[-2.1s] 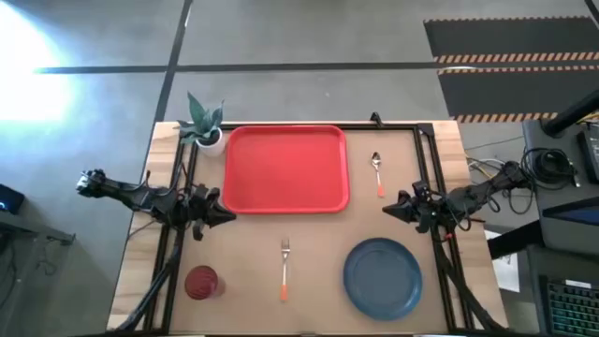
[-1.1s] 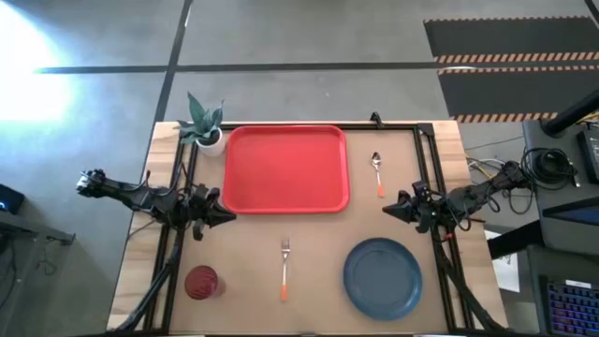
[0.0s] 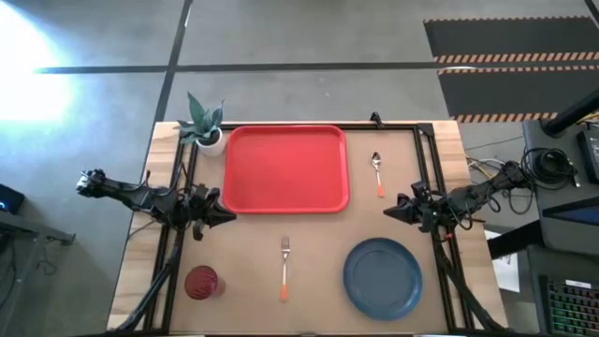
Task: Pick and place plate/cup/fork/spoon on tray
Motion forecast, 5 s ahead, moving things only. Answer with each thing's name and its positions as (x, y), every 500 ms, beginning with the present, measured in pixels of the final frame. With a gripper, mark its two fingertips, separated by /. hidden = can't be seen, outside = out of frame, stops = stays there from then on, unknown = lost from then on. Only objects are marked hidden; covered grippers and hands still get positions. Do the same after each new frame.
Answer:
robot's left gripper: (235, 218)/(235, 218) (234, 215)/(234, 215) (206, 178)/(203, 186) (192, 154)/(188, 172) (185, 154)/(182, 171) stops
robot's right gripper: (381, 215)/(381, 215) (383, 198)/(383, 198) (398, 178)/(397, 178) (398, 180)/(396, 171) (387, 176)/(393, 170) (379, 182)/(386, 179) (367, 184)/(373, 182) (377, 179)/(383, 175) (379, 188)/(385, 185) (370, 175)/(375, 173) (374, 178)/(379, 176)

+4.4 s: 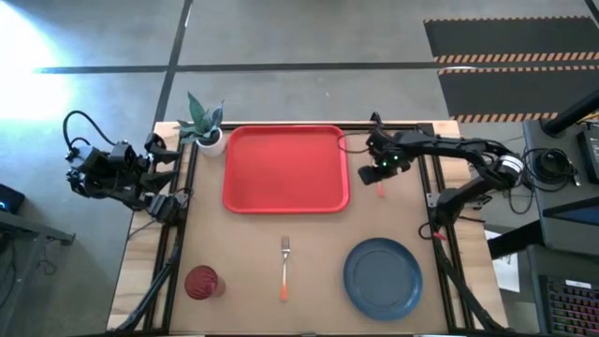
robot's right gripper: (371, 179)/(376, 177) (371, 178)/(376, 176) (371, 167)/(376, 164) (378, 170)/(383, 167) (378, 174)/(383, 171) (377, 176)/(382, 173) (375, 176)/(380, 174) (379, 169)/(384, 166) (382, 170)/(387, 167) (380, 176)/(385, 173) (378, 174)/(383, 172)

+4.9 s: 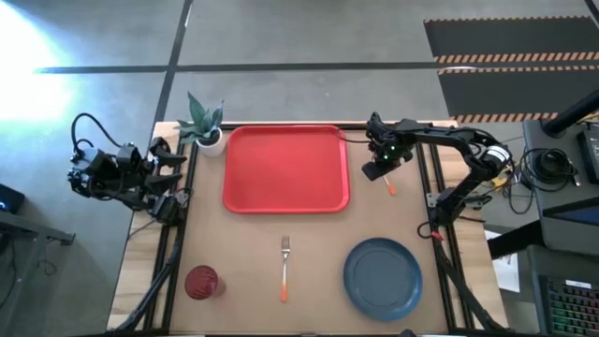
spoon with orange handle: (385, 174) (384, 174) (383, 173) (377, 170) (372, 166) (361, 160) (343, 160) (332, 170) stops
robot's right gripper: (378, 174)/(383, 171) (379, 177)/(384, 174) (378, 176)/(383, 173) (383, 177)/(383, 177) (379, 174)/(380, 174) (359, 158)/(359, 158) (343, 152)/(343, 152) (330, 168)/(330, 168) (333, 169)/(333, 169) (336, 169)/(336, 169) (330, 170)/(331, 170)

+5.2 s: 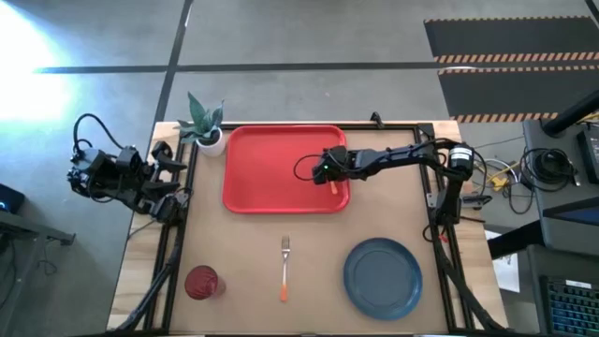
robot's right gripper: (329, 171)/(332, 171) (317, 163)/(321, 161) (354, 179)/(358, 176) (336, 203)/(340, 198) (310, 223)/(313, 219) (297, 246)/(300, 242) (289, 250)/(292, 244) (286, 242)/(291, 234) (286, 245)/(290, 238) (283, 246)/(287, 238) (281, 245)/(284, 239)

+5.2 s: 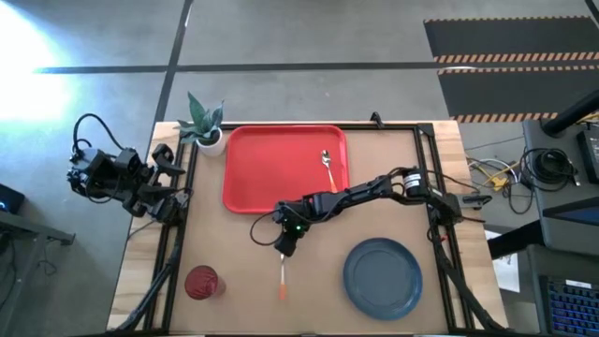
fork with orange handle: (283, 269) (280, 271) (290, 222) (306, 192) (311, 185) (314, 184) (315, 184) (315, 184) (311, 176) (314, 177) (311, 172)
robot's right gripper: (282, 243)/(283, 241) (281, 240)/(281, 240) (296, 197)/(296, 197) (311, 169)/(311, 169) (316, 158)/(316, 158) (315, 157)/(315, 157) (317, 155)/(318, 155) (315, 161)/(315, 161) (312, 154)/(312, 154) (317, 154)/(317, 154) (317, 149)/(317, 149)

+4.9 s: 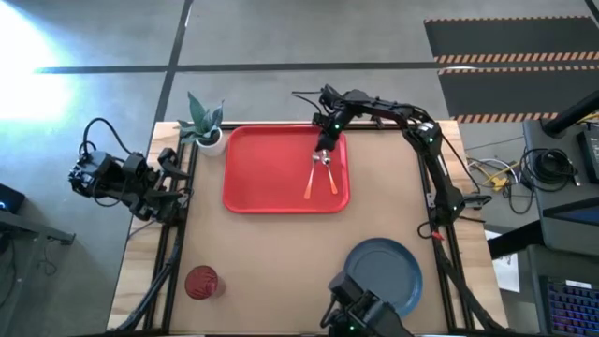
robot's right gripper: (317, 149)/(317, 149) (316, 148)/(316, 148) (317, 148)/(317, 146) (304, 151)/(305, 150) (302, 181)/(302, 181) (303, 181)/(303, 181) (310, 186)/(310, 186) (303, 189)/(303, 189) (300, 197)/(300, 197) (306, 198)/(306, 198) (305, 193)/(305, 193)

